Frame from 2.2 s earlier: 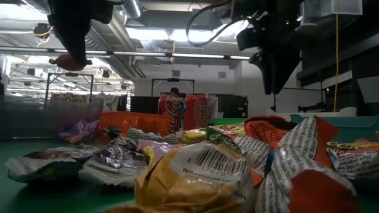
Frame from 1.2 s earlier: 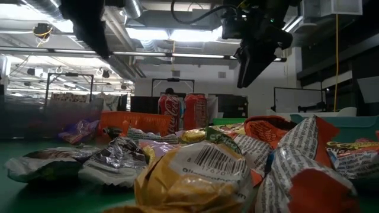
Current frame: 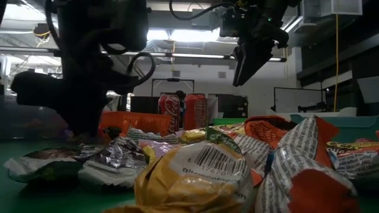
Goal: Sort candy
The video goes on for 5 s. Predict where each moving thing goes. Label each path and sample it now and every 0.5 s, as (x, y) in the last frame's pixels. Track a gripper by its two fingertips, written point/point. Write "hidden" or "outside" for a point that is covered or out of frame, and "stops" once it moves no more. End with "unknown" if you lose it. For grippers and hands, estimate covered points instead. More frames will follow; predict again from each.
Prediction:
purple candy packet: (79, 133) (86, 133) (114, 125) (154, 98) (193, 72) (201, 67) (203, 68) (226, 74) (270, 86) (301, 109) hidden
robot's left gripper: (90, 142)/(84, 145) (94, 141)/(94, 142) (128, 122)/(128, 122) (197, 78)/(197, 78) (208, 59)/(208, 59) (210, 56)/(210, 56) (210, 57)/(211, 56) (201, 29)/(205, 23) (150, 17)/(152, 12) (135, 23)/(136, 18) (137, 28)/(138, 23)
robot's right gripper: (238, 81)/(234, 83) (238, 81)/(234, 83) (239, 72)/(234, 77) (226, 59)/(226, 69) (214, 47)/(214, 59) (210, 49)/(210, 56) (211, 54)/(211, 54) (233, 62)/(233, 62) (278, 79)/(278, 79) (305, 103)/(305, 103) (304, 103)/(305, 103)

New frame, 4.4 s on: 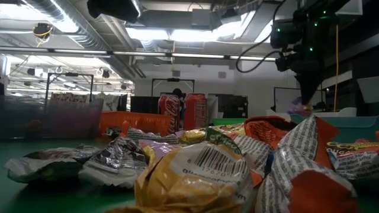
robot's left gripper: (136, 21)/(138, 16) (137, 28)/(138, 23) stops
robot's right gripper: (304, 102)/(304, 102) (304, 103)/(305, 103) (297, 86)/(299, 87) (252, 45)/(251, 52) (231, 56)/(228, 61) (209, 104)/(206, 105) (201, 127)/(198, 125) (201, 133)/(198, 130) (202, 139)/(199, 136) (202, 139)/(200, 137) (216, 110)/(213, 109)

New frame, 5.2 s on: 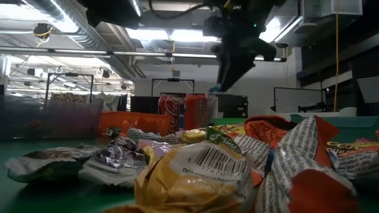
small blue wrapped candy: (216, 89) (229, 89) hidden hidden hidden hidden hidden hidden hidden hidden hidden
robot's left gripper: (138, 27)/(140, 21) (141, 23)/(142, 17) (141, 23)/(142, 17) (141, 25)/(143, 18) (149, 73)/(152, 68) (152, 119)/(156, 118) (149, 137)/(153, 138) (145, 144)/(150, 144) (146, 144)/(148, 144) (170, 131)/(173, 130) (226, 58)/(229, 54)
robot's right gripper: (221, 87)/(218, 86) (232, 87)/(231, 86) (238, 92)/(237, 91) (238, 93)/(237, 91) (238, 93)/(237, 91) (236, 92)/(235, 91) (236, 92)/(235, 91) (235, 92)/(234, 91) (245, 88)/(243, 88) (277, 58)/(274, 62) (277, 45)/(274, 59)

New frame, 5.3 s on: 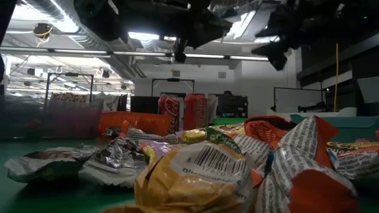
blue candy in clear wrapper: (226, 32) (225, 32) (225, 32) (225, 33) (227, 37) (234, 65) (240, 85) hidden hidden hidden hidden
robot's left gripper: (226, 30)/(228, 26) (224, 28)/(226, 24) (224, 28)/(226, 24) (224, 28)/(227, 23) (223, 31)/(230, 20) (220, 42)/(228, 33) (218, 65)/(226, 59) (214, 79)/(221, 73) (186, 60)/(190, 53) (157, 58)/(158, 51) (156, 62)/(155, 55)
robot's right gripper: (255, 32)/(251, 47) (227, 24)/(225, 39) (219, 25)/(218, 37) (218, 33)/(218, 33) (218, 38)/(218, 38) (228, 77)/(228, 77) (244, 98)/(244, 98) (242, 98)/(246, 100) (225, 67)/(227, 73) (216, 60)/(217, 65) (210, 110)/(212, 112)

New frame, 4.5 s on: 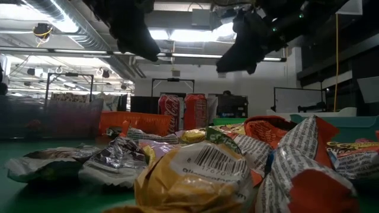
blue twist-wrapped candy: hidden hidden hidden hidden (196, 127) (219, 105) (233, 106) hidden hidden hidden hidden
robot's left gripper: (157, 59)/(158, 52) (156, 62)/(155, 55) (157, 60)/(157, 53) (157, 60)/(157, 53) (157, 60)/(157, 53) (158, 60)/(157, 52) (170, 45)/(170, 35) (188, 9)/outside (215, 70)/(215, 55) (205, 139)/(206, 141) (204, 142)/(205, 143)
robot's right gripper: (216, 62)/(217, 68) (209, 112)/(211, 114) (203, 133)/(205, 133) (204, 137)/(205, 138) (204, 130)/(204, 130) (226, 101)/(226, 101) (240, 104)/(240, 103) (239, 105)/(242, 104) (233, 101)/(235, 103) (232, 91)/(231, 94) (245, 82)/(242, 87)

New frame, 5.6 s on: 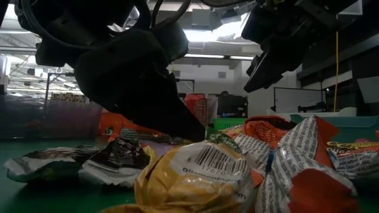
yellow candy packet: (212, 138) (214, 136) (215, 129) (214, 113) (169, 67) (111, 78) (99, 88) hidden hidden hidden hidden
orange candy packet: (270, 131) (270, 132) (269, 132) (268, 133) (268, 133) (268, 133) (268, 133) (268, 133) (267, 136) (267, 138) (266, 140)
robot's left gripper: (204, 140)/(207, 141) (195, 150)/(198, 155) (194, 153)/(195, 154) (206, 115)/(206, 115) (166, 65)/(166, 65) (110, 76)/(110, 76) (99, 83)/(100, 84) (99, 82)/(103, 85) (101, 82)/(104, 84) stops
robot's right gripper: (249, 81)/(245, 86) (248, 82)/(244, 86) (248, 82)/(244, 86) (247, 80)/(243, 85) (243, 75)/(240, 80) (243, 75)/(240, 80) (243, 74)/(239, 80) (239, 67)/(234, 76) (234, 91)/(227, 101) (230, 143)/(226, 144) (228, 145)/(227, 145)

